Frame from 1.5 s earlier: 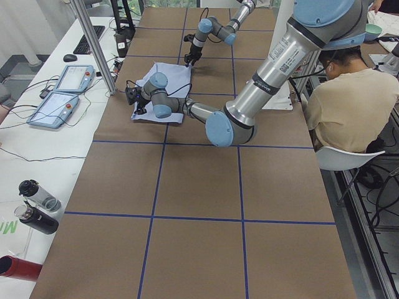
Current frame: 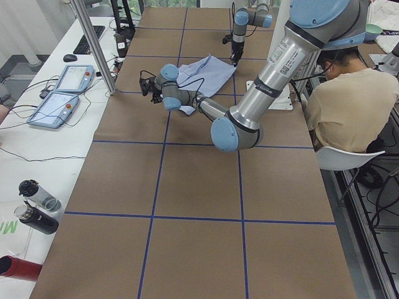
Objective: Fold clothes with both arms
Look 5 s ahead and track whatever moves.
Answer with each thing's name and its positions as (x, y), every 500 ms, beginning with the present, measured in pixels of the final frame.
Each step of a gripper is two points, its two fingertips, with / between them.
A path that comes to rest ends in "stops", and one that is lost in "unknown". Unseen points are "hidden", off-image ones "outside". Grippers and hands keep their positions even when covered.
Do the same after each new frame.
light blue shirt: (201, 82) (204, 81) (207, 81) (209, 81) (209, 81) (208, 81) (199, 85) (189, 90) (182, 93) stops
robot's left gripper: (153, 101)/(150, 91) (168, 98)/(165, 88) (189, 104)/(184, 93) (199, 109)/(194, 99) (200, 112)/(196, 103) (197, 107)/(197, 107) (175, 105)/(175, 105) (146, 101)/(145, 101) (144, 102)/(142, 95) (153, 107)/(150, 96) (154, 108)/(152, 97)
robot's right gripper: (236, 67)/(236, 67) (252, 67)/(254, 66) (241, 59)/(248, 54) (228, 58)/(237, 54) (227, 59)/(235, 55) (227, 58)/(235, 54) (227, 59)/(235, 54) (226, 60)/(234, 56) (222, 68)/(231, 64) (223, 77)/(229, 71) (218, 79)/(227, 75)

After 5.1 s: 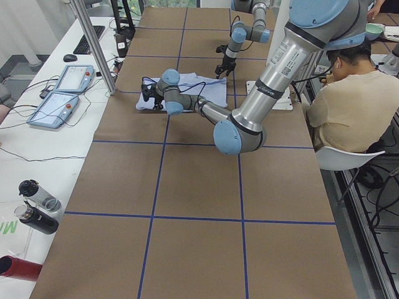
robot's left gripper: (154, 108)/(152, 97) (155, 106)/(152, 95) (155, 105)/(152, 94) (155, 105)/(152, 94) (155, 105)/(152, 95) (155, 105)/(152, 95) (160, 104)/(157, 93) (193, 105)/(189, 94) (217, 108)/(213, 100) (223, 107)/(221, 104) (226, 108)/(226, 108)

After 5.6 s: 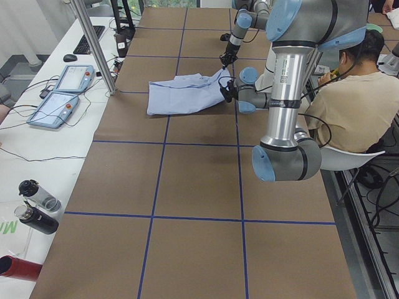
light blue shirt: (186, 94) (183, 94) (180, 95) (177, 94) (173, 93) (170, 93) (169, 94) (167, 95) stops
robot's left gripper: (231, 95)/(231, 95) (223, 84)/(223, 83) (199, 80)/(199, 80) (181, 83)/(181, 82) (167, 87)/(167, 87) (157, 94)/(157, 94) (152, 99)/(152, 99) (146, 104)/(145, 102) (140, 108)/(135, 97) (142, 105)/(138, 94) (145, 100)/(144, 98)
robot's right gripper: (224, 70)/(224, 70) (219, 62)/(220, 62) (200, 56)/(201, 56) (181, 56)/(181, 56) (164, 60)/(165, 60) (158, 67)/(158, 67) (155, 71)/(156, 71) (152, 75)/(155, 75) (142, 71)/(153, 71) (142, 64)/(154, 62) (149, 65)/(160, 63)

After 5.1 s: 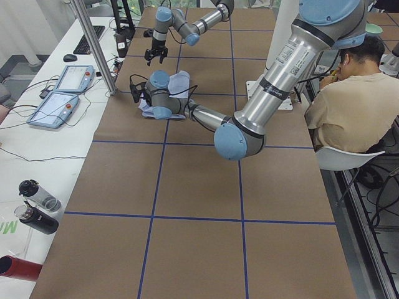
robot's left gripper: (145, 99)/(145, 98) (151, 97)/(151, 97) (150, 98)/(150, 98) (145, 106)/(145, 106) (137, 102)/(137, 102) (139, 90)/(139, 90) (152, 90)/(152, 90) (155, 118)/(158, 106) (152, 156)/(163, 140) (150, 183)/(164, 167) (162, 180)/(174, 162)
robot's right gripper: (150, 66)/(161, 63) (153, 57)/(164, 55) (154, 50)/(165, 49) (156, 50)/(166, 49) (157, 51)/(167, 49) (157, 50)/(167, 48) (158, 41)/(167, 39) (164, 26)/(171, 23) (182, 13)/(185, 7) (193, 4)/outside (196, 4)/outside

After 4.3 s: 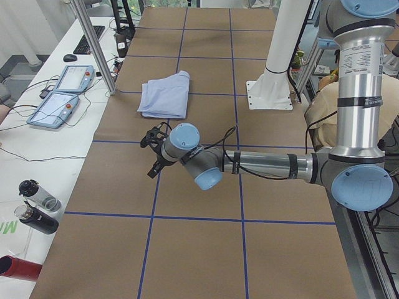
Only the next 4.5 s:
robot's left gripper: (152, 172)/(165, 156) (153, 181)/(167, 164) (167, 182)/(178, 164) (166, 192)/(177, 173) (167, 201)/(177, 180) (165, 195)/(174, 174) (166, 190)/(175, 170) stops
robot's right gripper: (190, 7)/(191, 1) (195, 4)/outside (197, 5)/outside (201, 7)/(203, 2) (207, 7)/(208, 2) (207, 7)/(208, 3) (207, 7)/(208, 3) (206, 6)/(207, 1) (203, 6)/(204, 1) (203, 8)/(204, 3)

